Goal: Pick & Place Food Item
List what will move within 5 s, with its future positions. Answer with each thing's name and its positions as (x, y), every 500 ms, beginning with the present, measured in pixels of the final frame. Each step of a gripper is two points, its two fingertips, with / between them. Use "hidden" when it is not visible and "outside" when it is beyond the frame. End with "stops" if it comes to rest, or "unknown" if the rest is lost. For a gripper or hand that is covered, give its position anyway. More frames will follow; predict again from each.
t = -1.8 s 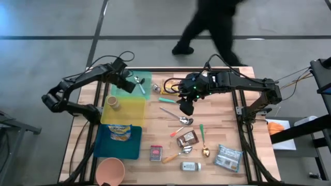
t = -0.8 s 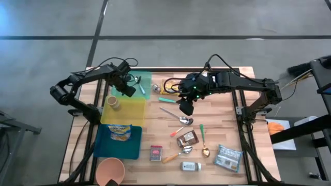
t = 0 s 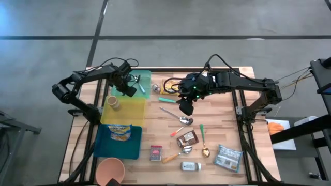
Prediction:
robot's left gripper: (126, 93)/(127, 93) (126, 94)/(126, 94) (125, 93)/(127, 95) (126, 94)/(128, 95) (124, 94)/(129, 96) (123, 91)/(129, 95) (134, 89)/(140, 93) (140, 100)/(145, 105) (134, 101)/(140, 105) stops
robot's right gripper: (177, 103)/(179, 97) (177, 103)/(179, 98) (177, 103)/(179, 98) (177, 103)/(179, 98) (177, 103)/(179, 98) (177, 103)/(179, 98) (182, 101)/(185, 97) (177, 107)/(179, 102) (176, 95)/(179, 92) (174, 93)/(178, 92) (177, 92)/(181, 91)

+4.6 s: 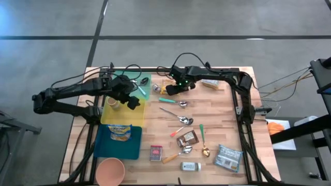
yellow snack bag: (171, 87) (171, 87) (171, 86) (172, 83) (174, 81) (174, 81) (170, 85) (167, 90) (166, 93) stops
robot's left gripper: (134, 101)/(140, 105) (134, 101)/(140, 105) (134, 101)/(140, 105) (134, 101)/(140, 105) (145, 94)/(150, 99) (154, 86)/(158, 95) (158, 85)/(161, 96) (164, 87)/(167, 98) (166, 87)/(169, 98) (167, 92)/(168, 94) (166, 93)/(166, 93)
robot's right gripper: (174, 94)/(178, 92) (178, 94)/(182, 93) (173, 95)/(176, 95) (175, 94)/(175, 94) (177, 83)/(177, 83) (174, 80)/(174, 80) (170, 85)/(170, 85) (169, 87)/(169, 87) (168, 89)/(168, 89) stops

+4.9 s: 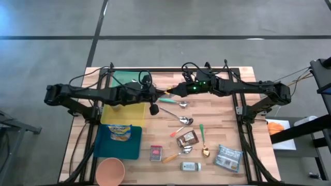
yellow snack bag: (165, 94) (162, 95) (145, 112) (127, 126) (120, 133) (118, 135) (117, 137) (117, 138) (117, 139) (117, 139) (116, 143)
robot's left gripper: (167, 93)/(167, 93) (161, 93)/(161, 94) (149, 110)/(149, 110) (129, 121)/(129, 121) (123, 130)/(123, 130) (122, 134)/(122, 134) (122, 135)/(122, 135) (123, 133)/(124, 135) (123, 131)/(124, 137) (126, 128)/(128, 135) (135, 123)/(139, 129)
robot's right gripper: (167, 90)/(167, 90) (166, 87)/(166, 87) (165, 87)/(166, 85) (165, 90)/(167, 87) (165, 90)/(168, 88) (166, 90)/(168, 88) (166, 91)/(168, 89) (166, 91)/(168, 89) (166, 91)/(168, 88) (166, 91)/(168, 89) (185, 84)/(193, 83)

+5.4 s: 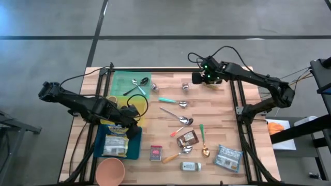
small glass spice shaker: (186, 87) (186, 87) (186, 87) (186, 87) (186, 87) (186, 87) (186, 87) (185, 87) (184, 87) (178, 82) (164, 71)
robot's left gripper: (138, 123)/(141, 130) (138, 123)/(141, 129) (138, 122)/(141, 129) (138, 122)/(141, 129) (141, 119)/(144, 125) (141, 119)/(144, 125) (141, 119)/(144, 125) (140, 120)/(144, 126) (140, 120)/(144, 126) (141, 110)/(147, 113) (143, 88)/(150, 92)
robot's right gripper: (196, 81)/(202, 82) (205, 86)/(212, 87) (204, 86)/(214, 89) (206, 84)/(217, 86) (192, 81)/(202, 82) (182, 82)/(192, 81) (181, 88)/(191, 86) (182, 88)/(186, 87) (181, 88)/(186, 87) (174, 81)/(179, 80) (160, 69)/(163, 70)

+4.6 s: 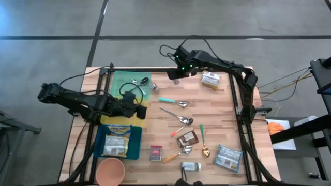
small glass spice shaker: (176, 80) (161, 69) (154, 67) (152, 67) (150, 66) (150, 65) (151, 65) (152, 67) (152, 71) (150, 76) (150, 80)
robot's left gripper: (141, 105)/(147, 107) (142, 84)/(150, 89) (144, 75)/(153, 79) (146, 69)/(154, 73) (147, 66)/(155, 70) (148, 65)/(153, 68) (149, 66)/(154, 69) (150, 69)/(155, 72) (152, 74)/(156, 77) (156, 78)/(161, 82) (158, 79)/(162, 83)
robot's right gripper: (172, 79)/(176, 78) (158, 67)/(161, 68) (153, 63)/(155, 65) (151, 63)/(153, 66) (149, 63)/(150, 66) (148, 64)/(150, 67) (148, 64)/(150, 66) (149, 67)/(150, 68) (150, 73)/(150, 73) (149, 78)/(149, 77) (149, 79)/(149, 78)

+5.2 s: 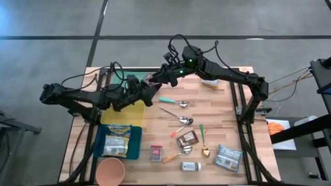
small glass spice shaker: (150, 81) (149, 80) (149, 80) (145, 88) (143, 94) (143, 99) (144, 100) (145, 102) (146, 103) (148, 102) (149, 102)
robot's left gripper: (159, 81)/(162, 84) (156, 79)/(160, 83) (157, 81)/(160, 84) (154, 90)/(156, 93) (147, 99)/(148, 100) (146, 108)/(147, 106) (145, 108)/(146, 106) (147, 113)/(147, 111) (147, 114)/(147, 111) (149, 112)/(150, 109) (149, 111)/(150, 109)
robot's right gripper: (150, 80)/(149, 79) (150, 81)/(149, 80) (150, 81)/(149, 79) (154, 89)/(153, 87) (162, 99)/(159, 91) (160, 101)/(156, 94) (157, 105)/(152, 94) (153, 107)/(146, 94) (149, 106)/(143, 95) (148, 105)/(144, 96) (148, 103)/(146, 98)

